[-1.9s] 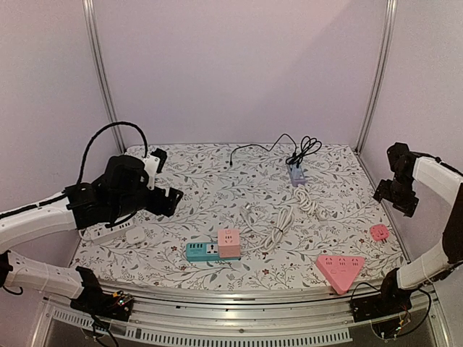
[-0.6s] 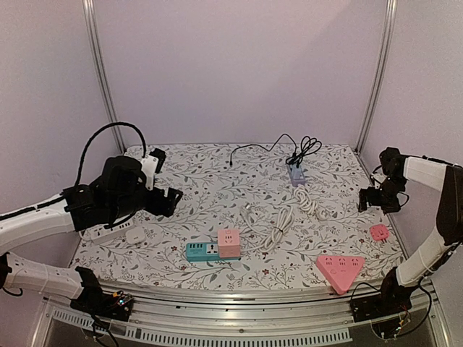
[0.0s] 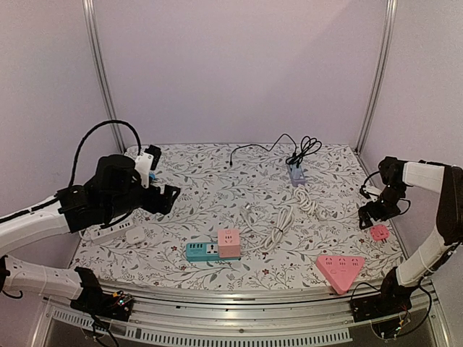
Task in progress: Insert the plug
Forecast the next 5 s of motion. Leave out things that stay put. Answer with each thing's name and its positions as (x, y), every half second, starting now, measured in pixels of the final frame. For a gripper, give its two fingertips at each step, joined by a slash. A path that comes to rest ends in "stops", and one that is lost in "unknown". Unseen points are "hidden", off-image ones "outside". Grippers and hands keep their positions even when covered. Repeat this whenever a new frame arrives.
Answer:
small pink plug adapter: (379, 232) (380, 232) (376, 223) (358, 186) (340, 149) (258, 157) (228, 174) (212, 183) (208, 183) (205, 180) (203, 179)
robot's left gripper: (152, 180)/(179, 191) (150, 180)/(177, 191) (148, 179)/(176, 192) (148, 179)/(176, 192) (152, 180)/(180, 194) (162, 164)/(187, 173) (187, 163)/(210, 172) (198, 163)/(218, 173) (201, 164)/(219, 175) (200, 163)/(217, 174) (198, 162)/(215, 173)
robot's right gripper: (362, 227)/(382, 219) (370, 234)/(390, 226) (372, 236)/(385, 230) (369, 226)/(382, 220) (333, 157)/(348, 145) (248, 167)/(263, 146) (216, 179)/(231, 156) (205, 191)/(218, 167) (200, 188)/(213, 164) stops

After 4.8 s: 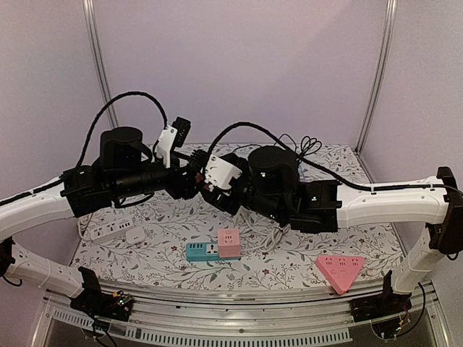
small pink plug adapter: (204, 179) (200, 177) (196, 181) (202, 197) (207, 207) (206, 203) (202, 190) (195, 182) (189, 174) (187, 167) (190, 167)
robot's left gripper: (198, 162)/(215, 173) (206, 167)/(210, 169) (198, 177)/(201, 180) (209, 198)/(210, 203) (211, 203)/(212, 208) (210, 205)/(211, 210) (190, 169)/(195, 170) (185, 171)/(189, 168) (185, 171)/(189, 168) (188, 166)/(191, 162) (181, 172)/(198, 157)
robot's right gripper: (197, 186)/(211, 163) (197, 184)/(211, 161) (204, 201)/(221, 164) (227, 203)/(229, 176) (215, 207)/(215, 196) (215, 209)/(214, 205) (202, 206)/(218, 172) (178, 196)/(199, 167) (185, 178)/(200, 162) (190, 171)/(195, 165) (192, 172)/(196, 168)

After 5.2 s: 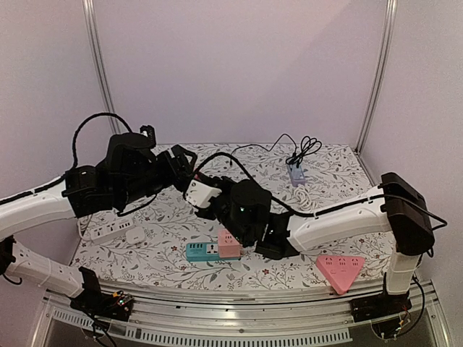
small pink plug adapter: (193, 171) (221, 158) (219, 179) (220, 186) (226, 203) (234, 221) (235, 224) (233, 223) (232, 222) stops
robot's left gripper: (172, 171)/(195, 156) (174, 154)/(194, 170) (208, 172)/(214, 188) (218, 184)/(219, 189) (223, 205)/(224, 211) (231, 223)/(232, 228) (216, 215)/(222, 238) (218, 224)/(223, 243) (221, 213)/(225, 226) (225, 223)/(226, 228) (223, 228)/(224, 232)
robot's right gripper: (195, 176)/(199, 172) (226, 163)/(228, 158) (225, 185)/(225, 180) (227, 188)/(227, 182) (234, 215)/(234, 189) (237, 229)/(237, 222) (239, 230)/(238, 224) (237, 227)/(237, 222) (235, 223)/(234, 218) (234, 225)/(233, 220) (231, 230)/(230, 225)

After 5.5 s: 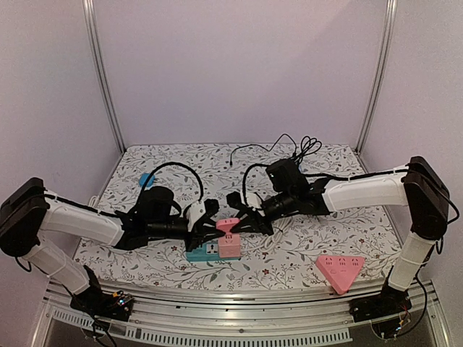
small pink plug adapter: (228, 226) (228, 227) (228, 228) (230, 231) (232, 232) (232, 233) (232, 229) (232, 212) (235, 208) stops
robot's left gripper: (223, 229)/(224, 233) (223, 231)/(224, 235) (223, 231)/(224, 235) (226, 236)/(227, 240) (226, 235)/(227, 239) (227, 236)/(227, 241) (222, 238)/(223, 243) (222, 221)/(223, 224) (229, 213)/(230, 217) (229, 214)/(230, 217) (227, 210)/(228, 214)
robot's right gripper: (231, 231)/(230, 226) (230, 232)/(230, 228) (231, 232)/(230, 228) (231, 241)/(230, 224) (241, 257)/(239, 229) (236, 255)/(235, 234) (233, 250)/(233, 234) (236, 246)/(237, 219) (238, 233)/(236, 208) (239, 236)/(238, 222) (245, 239)/(244, 218)

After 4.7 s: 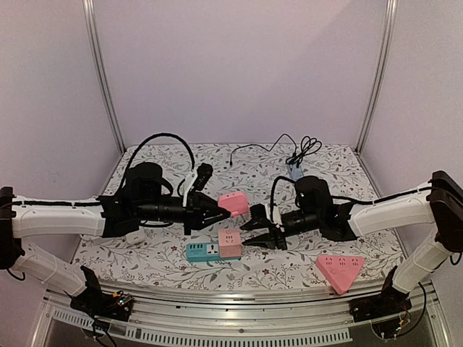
small pink plug adapter: (233, 204) (235, 209) (236, 211) (235, 212) (234, 213) (235, 216) (234, 219) (234, 219) (234, 217) (232, 220) (231, 223)
robot's left gripper: (227, 210)/(229, 213) (229, 214)/(230, 217) (230, 215)/(230, 219) (229, 215)/(230, 219) (227, 217)/(229, 221) (228, 220)/(230, 224) (229, 222)/(230, 227) (227, 220)/(230, 230) (216, 215)/(224, 239) (208, 218)/(215, 233) (214, 222)/(220, 234)
robot's right gripper: (243, 244)/(241, 230) (240, 230)/(239, 204) (235, 226)/(234, 219) (234, 228)/(233, 223) (235, 236)/(233, 218) (233, 230)/(231, 216) (232, 229)/(232, 225) (232, 229)/(232, 225) (233, 226)/(232, 222) (233, 226)/(233, 222) (229, 227)/(229, 224)

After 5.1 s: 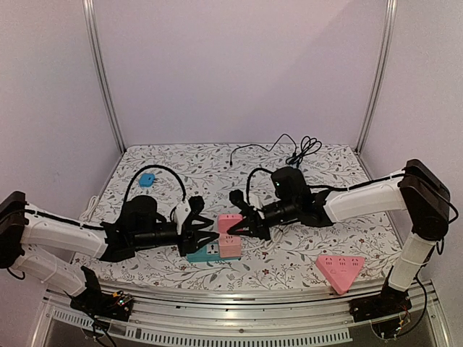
robot's left gripper: (213, 223)/(219, 235) (214, 226)/(218, 238) (215, 226)/(219, 238) (218, 228)/(222, 237) (220, 228)/(222, 235) (220, 229)/(222, 234) (223, 227)/(225, 232) (224, 227)/(225, 231) (227, 228)/(229, 232) (223, 228)/(228, 242) (203, 214)/(217, 239)
robot's right gripper: (228, 232)/(228, 228) (225, 233)/(224, 230) (225, 238)/(225, 235) (226, 238)/(226, 234) (227, 237)/(227, 233) (226, 236)/(225, 233) (229, 236)/(228, 232) (229, 235)/(229, 231) (232, 239)/(231, 225) (241, 242)/(239, 215) (243, 253)/(240, 228)

